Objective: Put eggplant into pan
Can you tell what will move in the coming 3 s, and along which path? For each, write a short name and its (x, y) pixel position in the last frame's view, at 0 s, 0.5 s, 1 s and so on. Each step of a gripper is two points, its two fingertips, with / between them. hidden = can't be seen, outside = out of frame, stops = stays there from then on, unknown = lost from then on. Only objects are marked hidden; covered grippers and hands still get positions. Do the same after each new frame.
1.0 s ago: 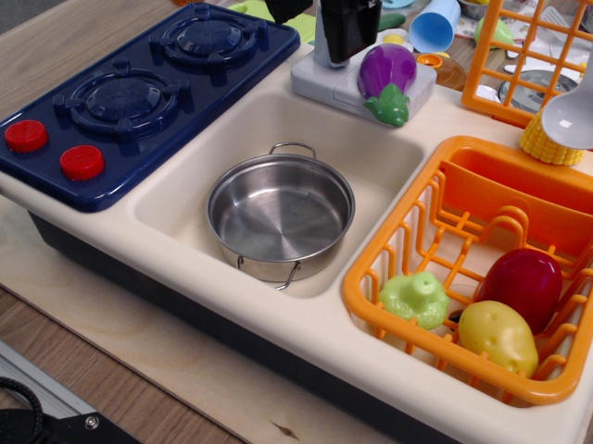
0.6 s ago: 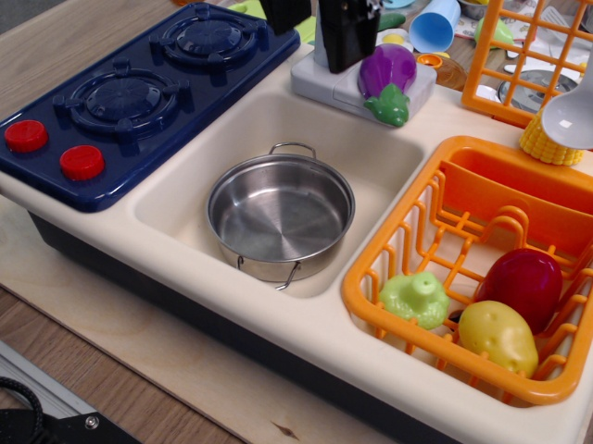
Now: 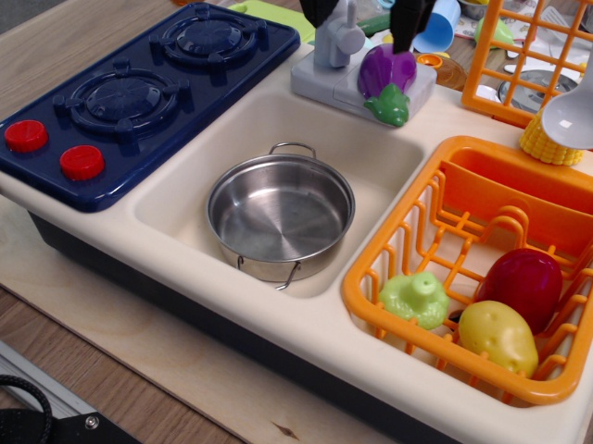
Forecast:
purple toy eggplant: (387, 81) (387, 81) (387, 81) (388, 81) (390, 77) (388, 74) (313, 57)
black robot gripper: (316, 27)/(400, 53) (349, 54)/(435, 81) (356, 80)/(441, 105) (360, 96)/(439, 120) (357, 110)/(404, 130) (344, 110)/(397, 133) (270, 94)/(326, 117)

